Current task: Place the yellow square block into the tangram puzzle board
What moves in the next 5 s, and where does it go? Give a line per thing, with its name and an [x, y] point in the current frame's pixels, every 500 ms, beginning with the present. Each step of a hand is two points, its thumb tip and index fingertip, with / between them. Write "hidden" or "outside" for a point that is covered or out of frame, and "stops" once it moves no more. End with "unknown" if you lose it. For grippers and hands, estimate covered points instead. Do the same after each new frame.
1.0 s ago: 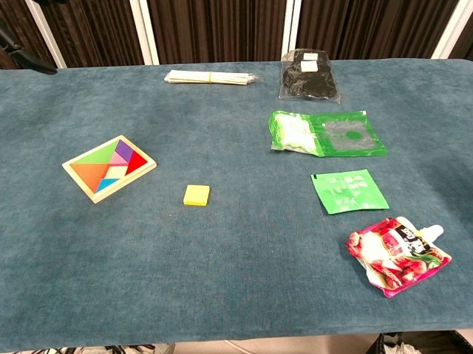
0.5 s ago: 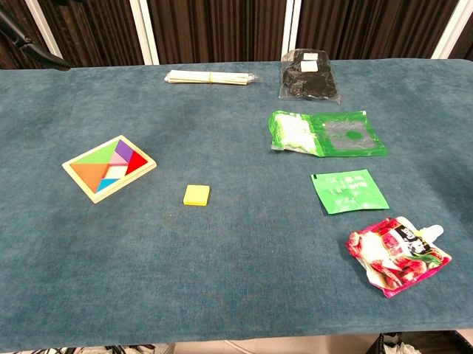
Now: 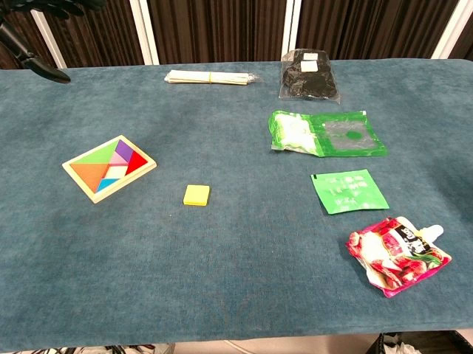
yellow square block: [197, 195] [197, 195] [197, 195] [197, 195] [197, 195] [197, 194] [196, 192] [189, 179] [178, 156] [123, 139] [98, 152]
five-fingered robot hand: [69, 80]/[102, 6] [109, 131]/[153, 61] [148, 194]/[184, 141] [177, 216]/[201, 173] [188, 208]/[204, 176] [194, 203]/[204, 181] [192, 200]/[201, 182] [184, 187]/[194, 170] [172, 163]/[184, 146] [117, 146]/[129, 130] [93, 158]/[103, 142]

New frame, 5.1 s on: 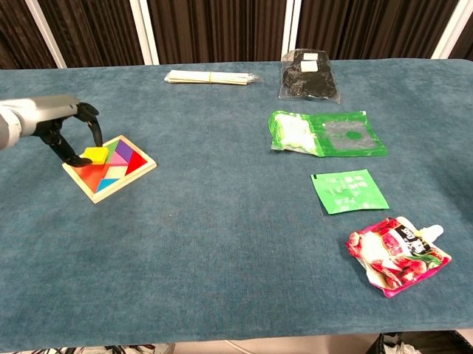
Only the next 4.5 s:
yellow square block: [95, 156] [109, 164] [115, 167] stops
five-fingered robot hand: [90, 161]/[100, 146] [105, 170]/[114, 154] [111, 173]/[120, 157] [111, 174]/[120, 159] [110, 174]/[120, 159] [113, 175]/[123, 160] [110, 154]/[122, 122] [100, 118]/[118, 58] outside outside

